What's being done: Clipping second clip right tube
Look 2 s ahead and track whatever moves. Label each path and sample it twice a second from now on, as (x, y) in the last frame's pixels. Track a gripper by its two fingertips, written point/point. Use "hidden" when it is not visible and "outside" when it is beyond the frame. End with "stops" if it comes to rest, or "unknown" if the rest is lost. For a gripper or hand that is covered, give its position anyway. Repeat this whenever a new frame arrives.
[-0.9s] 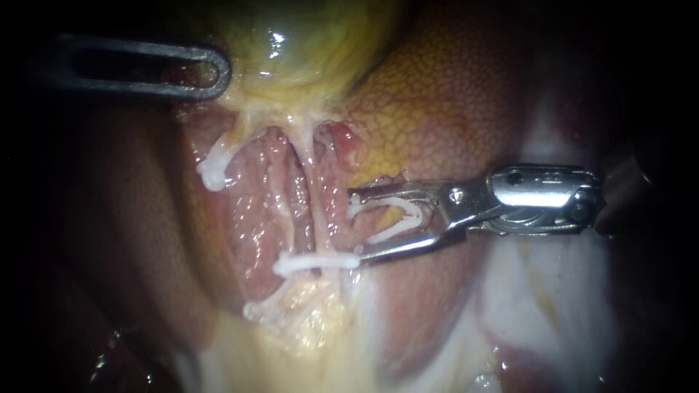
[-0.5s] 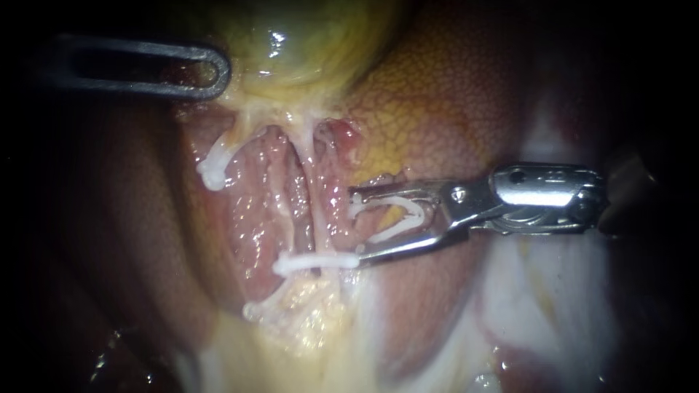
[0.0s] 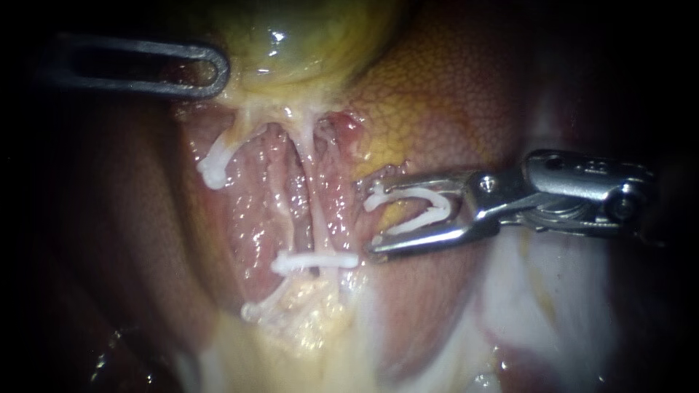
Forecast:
white surgical clip: (410, 212) (382, 213) (355, 214) (332, 222) (317, 234)
right gripper: (366, 186)/(370, 251) (338, 190)/(340, 251) (309, 195)/(310, 250) (286, 205)/(289, 259) (271, 216)/(276, 272)

